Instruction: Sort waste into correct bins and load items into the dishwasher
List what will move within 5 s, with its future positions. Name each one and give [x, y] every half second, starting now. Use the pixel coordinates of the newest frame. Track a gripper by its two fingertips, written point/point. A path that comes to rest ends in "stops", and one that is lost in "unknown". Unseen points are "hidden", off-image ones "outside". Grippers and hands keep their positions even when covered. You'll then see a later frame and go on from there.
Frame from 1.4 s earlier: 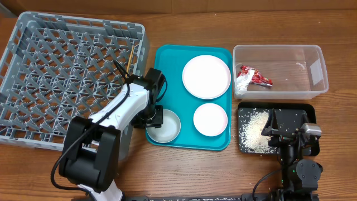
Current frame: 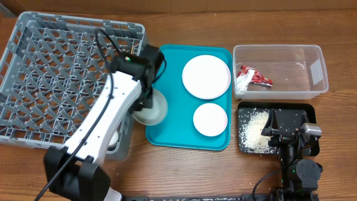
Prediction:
grey-white bowl: [150, 107] [134, 97] [118, 87] [102, 77] [111, 83] [118, 86] [120, 87] [120, 87] [120, 87] [120, 87] hidden
small pale pink bowl: [210, 119] [210, 119] [210, 119] [210, 119] [210, 119] [210, 119] [210, 119] [210, 119] [202, 120] [161, 92] [96, 62]
robot's left gripper: [129, 107]/[129, 107] [86, 78]/[86, 78] [85, 79]/[86, 79] [95, 78]/[95, 78] [93, 85]/[110, 92] [125, 73]/[155, 71] [178, 97]/[198, 101] [184, 115]/[197, 118] [192, 122]/[192, 122] [137, 82]/[137, 82] [77, 65]/[77, 65]

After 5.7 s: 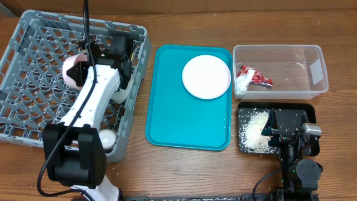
small pale pink bowl: [76, 71] [84, 72] [86, 75] [85, 75] [97, 81] [104, 84] [104, 84] [104, 84] [104, 84] hidden hidden
pale pink plate: [206, 77] [206, 77] [206, 77] [206, 77] [206, 77] [206, 77] [206, 77] [208, 85] [194, 84] [132, 63] [68, 51]
robot's left gripper: [69, 74]/[69, 74] [78, 78]/[78, 78] [78, 75]/[78, 75] [78, 76]/[78, 76] [89, 77]/[99, 80] [139, 61]/[158, 62] [187, 78]/[201, 80] [182, 95]/[195, 95] [174, 97]/[174, 97] [103, 58]/[103, 58] [45, 55]/[45, 55]

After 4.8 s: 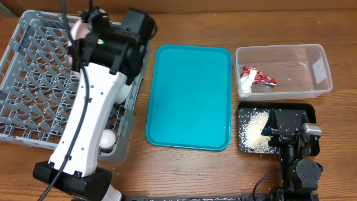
pale pink plate: [81, 47] [47, 55] [58, 67] [71, 73] [78, 73] [80, 73] hidden [80, 73] stops
robot's left gripper: [68, 53]/[68, 53] [35, 59]/[36, 59] [47, 70]/[47, 70] [61, 76]/[61, 76] [70, 80]/[71, 80] [60, 88]/[90, 92] [69, 75]/[104, 73] [64, 90]/[109, 88] [81, 112]/[123, 115] [114, 59]/[154, 76] [124, 97]/[157, 115]

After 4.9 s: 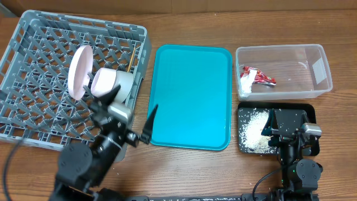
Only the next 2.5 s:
robot's left gripper: [121, 88]/[156, 106] [131, 113]/[159, 129] [135, 118]/[161, 133] stops

